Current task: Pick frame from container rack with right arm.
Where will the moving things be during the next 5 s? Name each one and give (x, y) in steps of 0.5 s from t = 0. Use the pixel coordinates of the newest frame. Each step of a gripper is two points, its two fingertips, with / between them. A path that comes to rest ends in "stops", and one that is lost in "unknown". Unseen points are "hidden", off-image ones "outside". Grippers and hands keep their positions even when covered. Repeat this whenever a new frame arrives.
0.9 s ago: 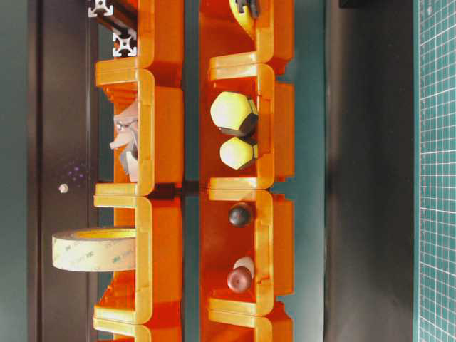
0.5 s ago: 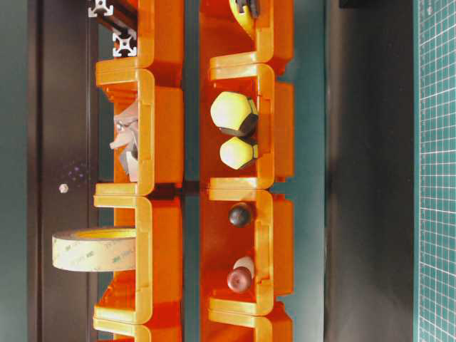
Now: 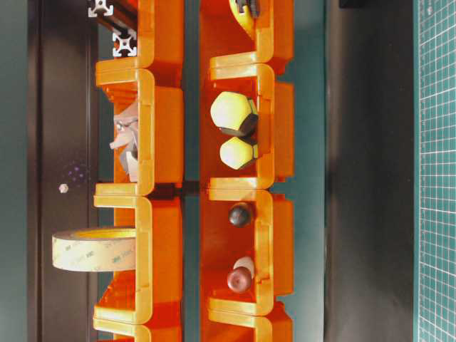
black aluminum extrusion frame: (124, 24) (124, 24) (124, 24) (124, 24) (124, 24) (95, 30) (46, 42) (34, 50) (202, 57) (407, 130) (433, 181)
black robot gripper: outside outside outside (67, 18)/(134, 5) (81, 17)/(122, 3) outside outside outside outside (348, 93)/(403, 56) (390, 166)/(429, 138)

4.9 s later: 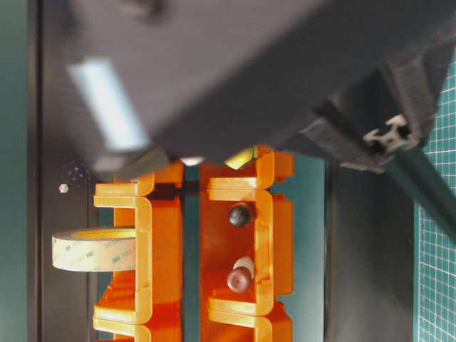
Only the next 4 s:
black aluminum extrusion frame: (430, 183) (452, 173) (455, 209) stops
black robot gripper: (381, 168)/(423, 141) (435, 157)/(455, 123) (455, 150)/(455, 107) (377, 103)/(429, 69) (259, 54)/(335, 28) (144, 23)/(207, 0) outside outside outside

